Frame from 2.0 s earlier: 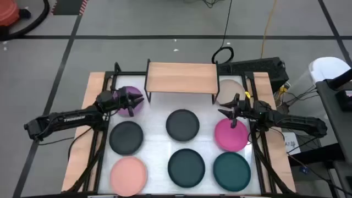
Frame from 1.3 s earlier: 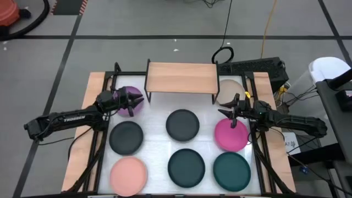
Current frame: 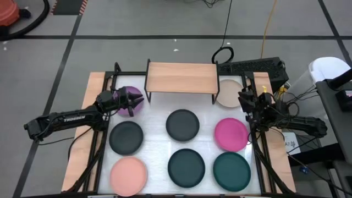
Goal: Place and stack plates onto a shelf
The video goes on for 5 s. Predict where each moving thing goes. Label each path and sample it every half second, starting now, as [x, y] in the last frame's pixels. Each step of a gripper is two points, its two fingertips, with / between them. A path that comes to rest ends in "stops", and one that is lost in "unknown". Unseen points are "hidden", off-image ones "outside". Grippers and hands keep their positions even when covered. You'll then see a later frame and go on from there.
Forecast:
beige plate: [229, 93] [229, 93] [229, 93] [229, 93] [232, 92] [235, 91] [234, 88] [215, 77] [199, 70] [197, 75] [199, 76]
robot's right gripper: [235, 98]/[235, 93] [222, 95]/[224, 91] [218, 99]/[220, 95] [222, 106]/[224, 103] [223, 105]/[227, 100] [225, 104]/[227, 102] [230, 94]/[230, 94] [217, 72]/[217, 72] [194, 88]/[194, 88] [193, 90]/[194, 89] [198, 90]/[200, 87]

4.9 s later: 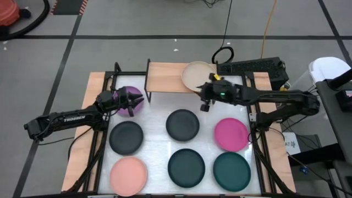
purple plate: [128, 101] [128, 101] [128, 101] [128, 101] [128, 101] [128, 101] [127, 100] [117, 78] [152, 71] [188, 64] [198, 72]
robot's left gripper: [143, 96]/[144, 99] [143, 96]/[144, 99] [143, 94]/[144, 97] [144, 91]/[145, 95] [130, 110]/[132, 113] [135, 110]/[137, 113] [133, 110]/[134, 111] [128, 88]/[128, 88] [168, 68]/[168, 68] [188, 77]/[188, 77] [193, 85]/[193, 86]
robot's right gripper: [195, 91]/[196, 87] [215, 96]/[216, 92] [218, 101]/[219, 98] stops

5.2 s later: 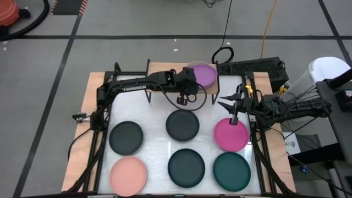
magenta plate: [231, 135] [231, 135] [231, 135] [231, 135] [231, 135] [231, 135] [231, 135] [231, 135] [230, 135] [226, 137] [218, 133]
robot's left gripper: [194, 84]/[193, 86] [193, 84]/[193, 86] [190, 73]/[190, 83] [177, 72]/[179, 84] [162, 81]/[165, 91] [159, 86]/[162, 95] stops
robot's right gripper: [218, 101]/[219, 98] [218, 101]/[219, 98] [217, 102]/[218, 98] [217, 101]/[218, 98] [213, 103]/[214, 100] [209, 120]/[209, 117] [213, 131]/[214, 128] [215, 130]/[216, 128] [217, 128]/[216, 125] [217, 126]/[216, 124] [216, 120]/[216, 120]

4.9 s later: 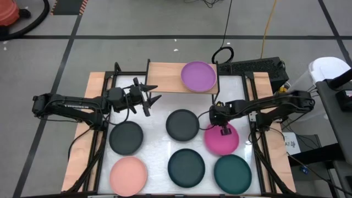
magenta plate: [221, 138] [206, 114] [200, 98] [200, 89] [199, 80] [199, 76] stops
dark gray plate: [126, 138] [126, 138] [126, 138] [126, 138] [126, 138] [126, 138] [126, 138] [126, 138] [134, 137] [155, 122] [171, 103]
robot's left gripper: [158, 86]/[162, 95] [158, 86]/[162, 95] [158, 86]/[162, 95] [158, 87]/[162, 96] [158, 90]/[161, 99] [141, 112]/[143, 120] [136, 115]/[135, 123] [137, 121]/[135, 128] [135, 122]/[135, 122] [155, 102]/[155, 102] [172, 73]/[172, 73]
robot's right gripper: [216, 122]/[216, 121] [211, 103]/[211, 103] [213, 62]/[213, 62] [211, 63]/[211, 63] [213, 60]/[215, 58] [216, 73]/[217, 70] [210, 83]/[211, 78] [210, 83]/[211, 79] [210, 83]/[211, 79] [208, 92]/[208, 88] [210, 102]/[210, 98]

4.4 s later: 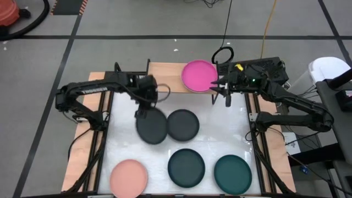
dark gray plate: [152, 125] [168, 107] [184, 88] [200, 69] [199, 72] [199, 74] [199, 76] stops
robot's left gripper: [152, 107]/[152, 108] [168, 78]/[168, 78] [184, 62]/[184, 62] [190, 58]/[190, 58] [191, 61]/[192, 64] [187, 61]/[189, 65] [184, 62]/[186, 67] [175, 58]/[177, 63] [165, 64]/[167, 70] [150, 79]/[152, 85] [152, 87]/[153, 92]
robot's right gripper: [209, 88]/[210, 84] [208, 101]/[208, 97] [216, 104]/[216, 100] [216, 105]/[216, 100] [216, 105]/[216, 101] [216, 105]/[216, 101] [216, 103]/[216, 99] [215, 98]/[216, 95] [215, 101]/[216, 97] [212, 108]/[212, 104] [217, 140]/[216, 136]

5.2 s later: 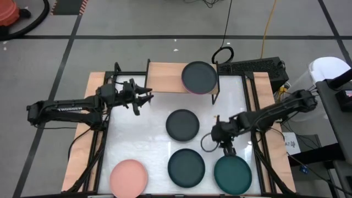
teal plate: [233, 174] [231, 173] [229, 172] [228, 172] [224, 168] [207, 146] [183, 104] [163, 71] [165, 74] stops
robot's left gripper: [153, 90]/[154, 96] [153, 91]/[154, 97] [153, 91]/[154, 97] [153, 91]/[154, 97] [157, 93]/[158, 98] [154, 91]/[155, 97] [145, 86]/[147, 92] [144, 88]/[146, 94] [144, 88]/[146, 94] [145, 89]/[146, 95] [149, 95]/[150, 101]
robot's right gripper: [219, 147]/[218, 143] [222, 156]/[221, 153] [224, 155]/[224, 152] [223, 155]/[222, 152] [225, 154]/[225, 153] [208, 123]/[208, 123] [184, 65]/[184, 65] [172, 58]/[172, 58] [174, 61]/[174, 61] [176, 61]/[176, 60] [177, 56]/[178, 54]

